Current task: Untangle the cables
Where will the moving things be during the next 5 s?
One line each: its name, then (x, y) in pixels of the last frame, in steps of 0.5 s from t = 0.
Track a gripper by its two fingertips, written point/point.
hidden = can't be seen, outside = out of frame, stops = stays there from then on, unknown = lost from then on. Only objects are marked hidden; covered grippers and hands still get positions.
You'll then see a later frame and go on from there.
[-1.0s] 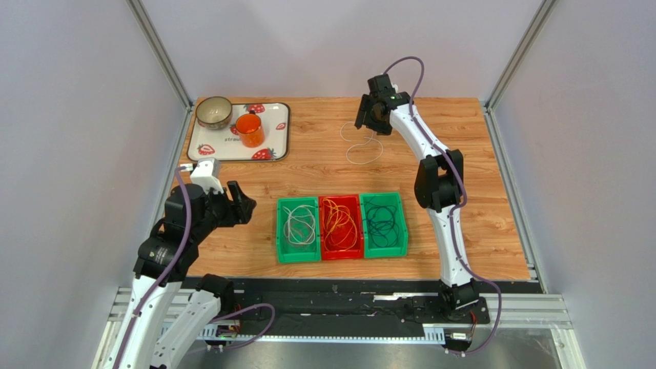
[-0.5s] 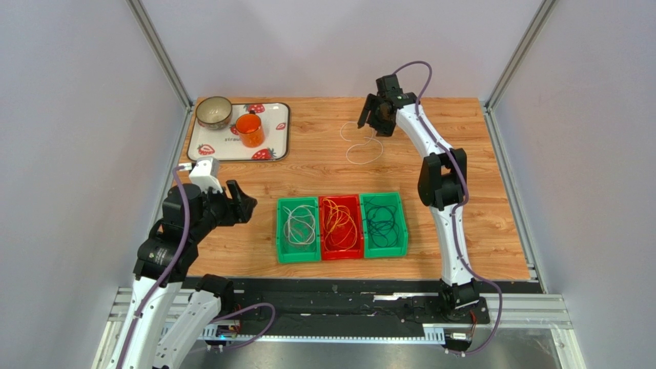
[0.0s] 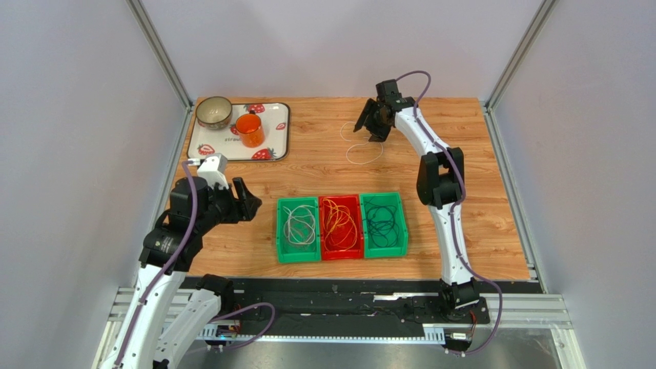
thin white cable: (362, 145) (362, 145) (359, 148) (358, 149) (358, 146) (356, 144) (356, 143) (345, 130) (327, 125) (310, 140) (301, 166)
robot's right gripper: (357, 131)/(371, 139) (351, 138)/(363, 147) (351, 144)/(360, 152) (350, 147)/(360, 155) (349, 147)/(356, 152) (350, 149)/(351, 150) (351, 149)/(352, 149) (339, 113)/(339, 114) (321, 118)/(321, 119) (308, 134)/(308, 134) (308, 166)/(309, 166)

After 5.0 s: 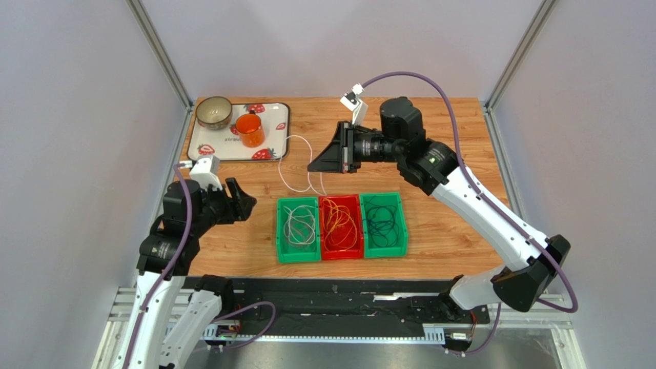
thin white cable: (300, 168) (289, 194) (294, 214) (298, 217) (298, 224) stops
robot's left gripper: (236, 200)/(255, 199) (237, 201)/(255, 199) (237, 201)/(255, 200) (238, 202)/(256, 200) (239, 202)/(257, 200) (240, 202)/(258, 200) (241, 202)/(259, 200) (242, 203)/(259, 200) (236, 195)/(254, 192) (222, 202)/(241, 196) (208, 188)/(226, 183)
robot's right gripper: (308, 167)/(308, 167) (294, 190)/(294, 190) (289, 209)/(289, 210) (298, 217)/(298, 217) (298, 231)/(298, 231) (296, 225)/(298, 225) (307, 222)/(315, 220) (325, 192)/(337, 189) (351, 196)/(378, 187) (356, 186)/(384, 178) (357, 188)/(384, 180)

